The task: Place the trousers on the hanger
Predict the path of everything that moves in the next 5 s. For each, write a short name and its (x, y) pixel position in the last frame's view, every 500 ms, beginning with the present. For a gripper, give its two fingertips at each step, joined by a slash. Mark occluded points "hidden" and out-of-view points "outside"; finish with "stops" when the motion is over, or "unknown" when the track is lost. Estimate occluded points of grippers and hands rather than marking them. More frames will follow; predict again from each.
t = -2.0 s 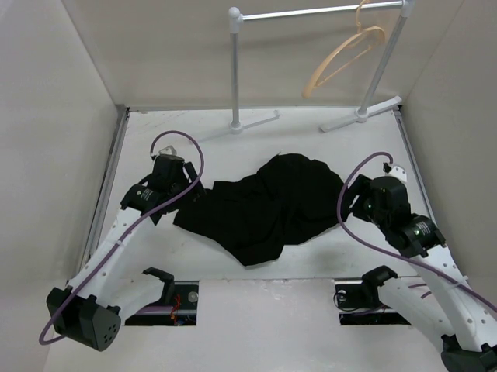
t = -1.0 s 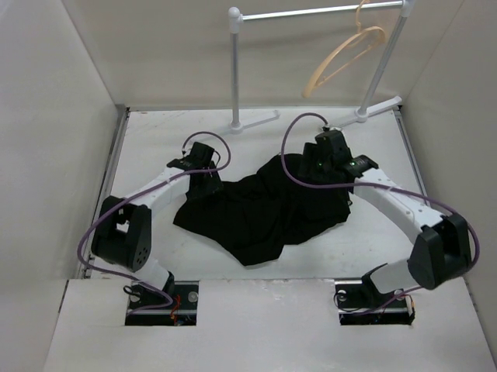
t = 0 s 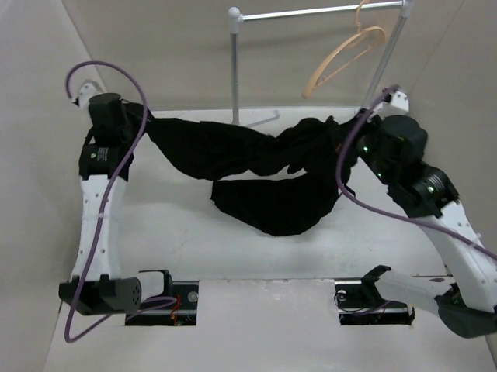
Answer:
black trousers: (260, 167) (242, 223) (260, 226) (261, 226) (261, 226) (261, 226) (260, 226) (263, 223) (267, 214) (273, 201) (286, 185)
robot's left gripper: (141, 120)/(143, 119) (132, 160)/(133, 158) (141, 185)/(142, 183) (141, 188)/(142, 186) (148, 179)/(149, 177) (143, 172)/(144, 170) (142, 176)/(143, 175) (141, 181)/(142, 180) (114, 161)/(115, 159) (119, 142)/(119, 140) (140, 147)/(147, 135)
robot's right gripper: (331, 127)/(331, 127) (300, 223)/(300, 223) (309, 235)/(325, 238) (368, 208)/(373, 214) (362, 213)/(367, 220) (378, 182)/(378, 183) (360, 216)/(367, 226) (366, 207)/(366, 207) (401, 179)/(401, 179) (393, 154)/(393, 154) (379, 122)/(384, 131)

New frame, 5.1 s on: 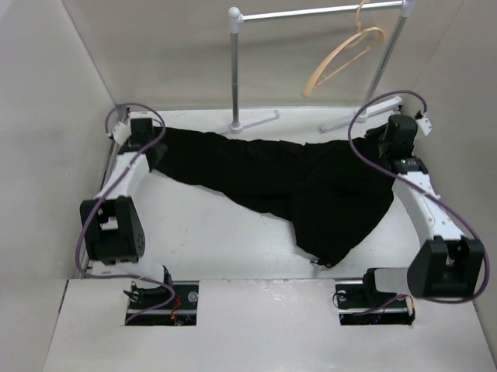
black trousers: (289, 181) (286, 182) (286, 182) (282, 185) (269, 189) (252, 191) (247, 193) (247, 195) (256, 202) stops
robot's left gripper: (153, 162)/(160, 152) (220, 201)/(225, 196) (233, 197)/(234, 195) (218, 199)/(219, 198) (193, 210)/(195, 208) (119, 216)/(121, 213) (116, 245)/(119, 234) (150, 211)/(158, 200) (153, 213)/(161, 202) (144, 234)/(153, 221) (138, 209)/(139, 207)
robot's right gripper: (369, 131)/(370, 133) (324, 207)/(330, 211) (319, 218)/(333, 227) (327, 209)/(340, 218) (333, 202)/(346, 213) (335, 194)/(350, 208) (356, 206)/(358, 209) (366, 219)/(368, 222) (400, 216)/(403, 233) (365, 203)/(378, 221) (341, 207)/(356, 221)

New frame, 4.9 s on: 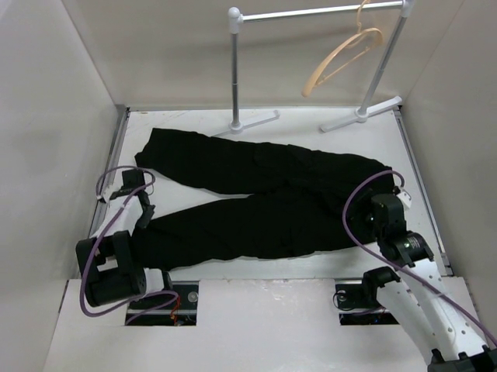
robot's left gripper: (144, 223)/(145, 221) (128, 192)/(136, 179) (129, 246)/(133, 235) (127, 242)/(129, 238) (125, 190)/(130, 182) (149, 137)/(154, 133) (152, 128)/(160, 121) (152, 129)/(159, 122) (154, 127)/(156, 125) (156, 136)/(157, 134) (157, 130)/(158, 128)
robot's right gripper: (343, 206)/(358, 220) (337, 209)/(350, 220) (327, 220)/(333, 224) (331, 210)/(345, 221) (345, 212)/(347, 213) (336, 203)/(336, 204) (331, 206)/(332, 206) (324, 205)/(324, 206) (319, 193)/(324, 197) (362, 161)/(362, 162) (391, 166)/(397, 174)

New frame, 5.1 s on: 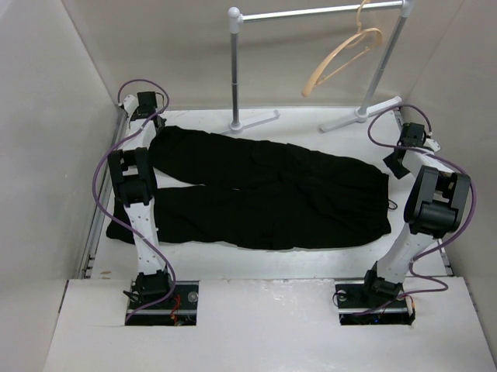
black trousers: (253, 195) (253, 195) (255, 194) (262, 185) (262, 187) (260, 196) (256, 202) (250, 208) (248, 213) (252, 219) (253, 218)
robot's left gripper: (158, 130)/(158, 129) (159, 132)/(160, 130) (160, 128)/(161, 127) (149, 120)/(150, 118) (117, 118)/(117, 117) (106, 170)/(106, 168) (99, 182)/(98, 180) (109, 237)/(108, 235) (75, 186)/(75, 183) (109, 247)/(108, 244) (91, 207)/(91, 205)
robot's right gripper: (391, 167)/(396, 174) (387, 173)/(391, 178) (390, 168)/(390, 168) (401, 143)/(401, 143) (403, 146)/(403, 146) (406, 150)/(406, 150) (400, 175)/(400, 175) (391, 198)/(391, 198) (414, 159)/(414, 159) (382, 207)/(382, 207) (397, 169)/(397, 169)

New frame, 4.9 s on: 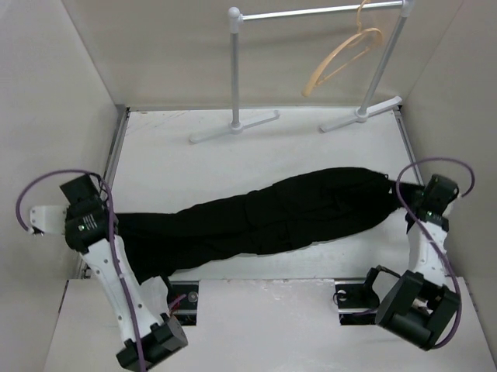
black trousers: (253, 221) (254, 202) (255, 184) (257, 184) (257, 184) (257, 184) (256, 184) (256, 184) (256, 184) (254, 183) (252, 175)
robot's left gripper: (96, 221)/(96, 218) (90, 170)/(90, 168) (116, 123)/(116, 121) (130, 136)/(132, 126) (134, 179)/(137, 168) (136, 163)/(138, 156) (132, 158)/(132, 157) (124, 176)/(126, 165) (138, 233)/(142, 221) (134, 219)/(134, 217) (131, 176)/(135, 166)
robot's right gripper: (392, 182)/(392, 182) (389, 164)/(389, 164) (391, 138)/(391, 138) (389, 124)/(390, 138) (333, 156)/(334, 157) (317, 178)/(319, 180) (322, 179)/(326, 183) (342, 182)/(346, 188) (322, 196)/(325, 199) (317, 202)/(321, 206) (334, 195)/(342, 205)

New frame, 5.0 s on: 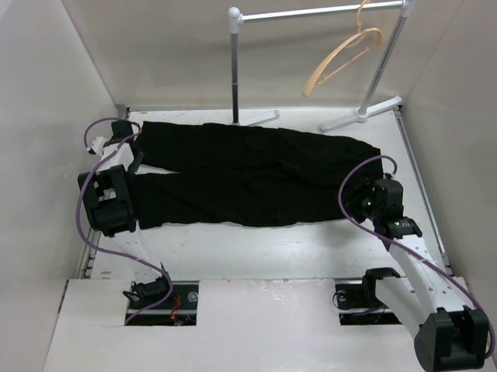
black trousers: (252, 175) (252, 175) (252, 175) (252, 175) (252, 176) (251, 179) (246, 164) (252, 153) stops
robot's left gripper: (131, 176)/(135, 166) (127, 229)/(130, 217) (129, 230)/(130, 224) (136, 221)/(136, 219) (124, 225)/(124, 223) (102, 214)/(102, 212) (100, 145)/(101, 144) (122, 109)/(123, 108) (120, 128)/(126, 116) (147, 174)/(152, 155) (148, 157)/(149, 151)
robot's right gripper: (334, 195)/(342, 205) (334, 208)/(338, 212) (340, 206)/(348, 217) (372, 203)/(377, 213) (376, 202)/(376, 202) (379, 220)/(379, 220) (381, 188)/(381, 188) (378, 147)/(378, 147) (373, 135)/(379, 147) (361, 168)/(367, 183) (365, 175)/(366, 179)

